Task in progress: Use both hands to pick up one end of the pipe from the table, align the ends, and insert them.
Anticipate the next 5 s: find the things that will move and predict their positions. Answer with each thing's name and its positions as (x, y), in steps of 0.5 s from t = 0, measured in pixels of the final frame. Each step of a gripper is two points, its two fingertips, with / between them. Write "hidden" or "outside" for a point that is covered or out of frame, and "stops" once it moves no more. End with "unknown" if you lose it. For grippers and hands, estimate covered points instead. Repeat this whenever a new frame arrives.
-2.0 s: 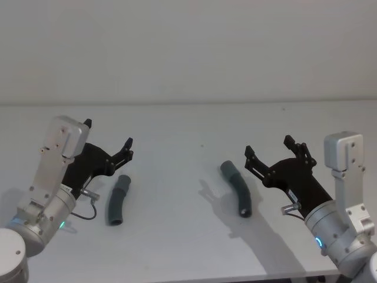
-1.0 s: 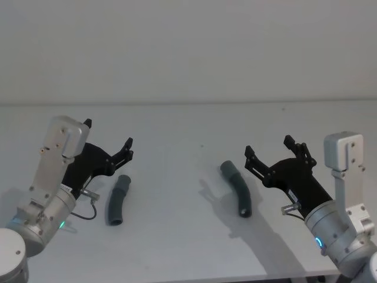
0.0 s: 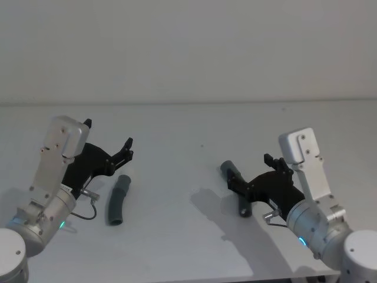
gray corrugated pipe with socket end: (239, 187) (239, 187) (239, 187) (239, 187) (244, 186) (246, 179) (243, 167) (241, 155) (235, 151) (231, 162) (233, 179)
robot's right gripper: (229, 172)/(264, 156) (229, 177)/(263, 162) (230, 184)/(262, 171) (233, 188)/(260, 179) (241, 188)/(253, 184) (244, 187)/(251, 185) (243, 172)/(249, 170) (239, 158)/(245, 154) (233, 155)/(238, 149) (230, 167)/(234, 160) (233, 183)/(235, 175)

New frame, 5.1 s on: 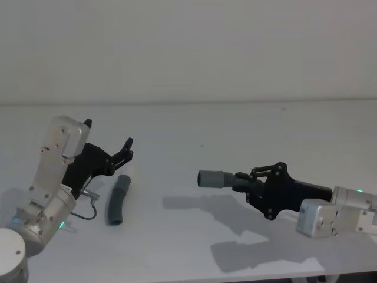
gray corrugated pipe with socket end: (233, 182) (239, 182) (241, 176) (242, 173) (244, 171) stops
robot's left gripper: (91, 121)/(130, 140) (91, 121)/(130, 140) (91, 121)/(130, 140) (91, 121)/(130, 140) (91, 121)/(130, 140) (99, 119)/(138, 135) (99, 140)/(139, 151) (87, 160)/(127, 172) (89, 167)/(127, 178) (93, 174)/(129, 184) (100, 175)/(136, 186)
robot's right gripper: (234, 185)/(236, 177) (241, 183)/(241, 176) (242, 177)/(242, 171) (244, 176)/(244, 169) (246, 172)/(246, 165) stops

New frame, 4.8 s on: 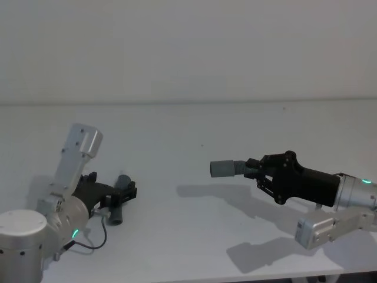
gray corrugated pipe with white connector: (119, 196) (119, 196) (120, 196) (120, 196) (125, 185) (134, 168) (143, 155) (151, 153) (162, 162) (166, 173) (164, 179)
robot's left gripper: (97, 174)/(132, 185) (107, 177)/(139, 188) (118, 181)/(135, 187) (122, 182)/(133, 187) (128, 171)/(139, 176) (141, 151)/(151, 158) (154, 141)/(162, 150) (167, 141)/(173, 151) (180, 153)/(183, 164) (184, 165)/(186, 175) (182, 171)/(184, 181)

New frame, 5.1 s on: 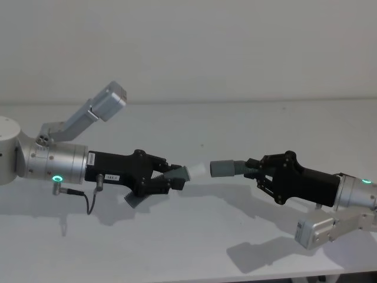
gray corrugated pipe with white connector: (164, 180) (160, 179) (162, 179) (163, 179) (167, 177) (170, 177) (174, 179) (177, 182) (179, 184) stops
robot's left gripper: (181, 172)/(183, 183) (177, 171)/(179, 181) (179, 170)/(180, 179) (181, 171)/(183, 181) (184, 170)/(186, 180) (188, 170)/(189, 180) (190, 172)/(192, 182) (194, 175)/(195, 184) (195, 178)/(196, 187) (194, 180)/(196, 189) (193, 179)/(193, 189)

